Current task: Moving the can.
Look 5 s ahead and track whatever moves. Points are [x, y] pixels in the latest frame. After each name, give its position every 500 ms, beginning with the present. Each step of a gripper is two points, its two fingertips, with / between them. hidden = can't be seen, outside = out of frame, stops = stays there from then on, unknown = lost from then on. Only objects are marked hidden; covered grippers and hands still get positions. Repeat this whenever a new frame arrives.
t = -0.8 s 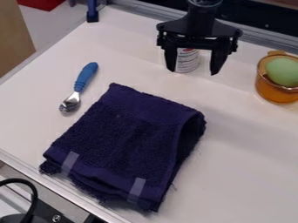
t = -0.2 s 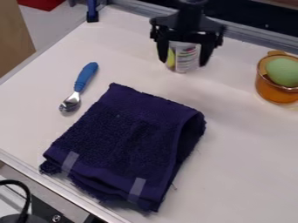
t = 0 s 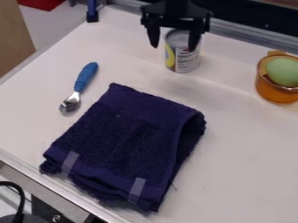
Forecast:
small tin can: [183, 50] [183, 50] [183, 50] [183, 50] [183, 50] [179, 53] [177, 61] [175, 77] [176, 83] stops
black robot gripper: [155, 47]/[191, 51] [161, 28]/[195, 34] [166, 17]/[198, 24] [170, 20]/[201, 26] [173, 27]/[203, 32] [168, 34]/[198, 40] [164, 46]/[196, 54] [163, 64]/[196, 75] [166, 63]/[199, 74] [168, 58]/[201, 66] [169, 70]/[204, 81]

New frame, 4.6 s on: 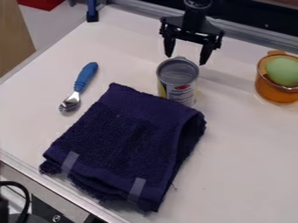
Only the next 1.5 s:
black robot gripper: [169, 57]/[202, 65] [169, 74]/[205, 85] [169, 90]/[208, 105] [170, 107]/[211, 125]

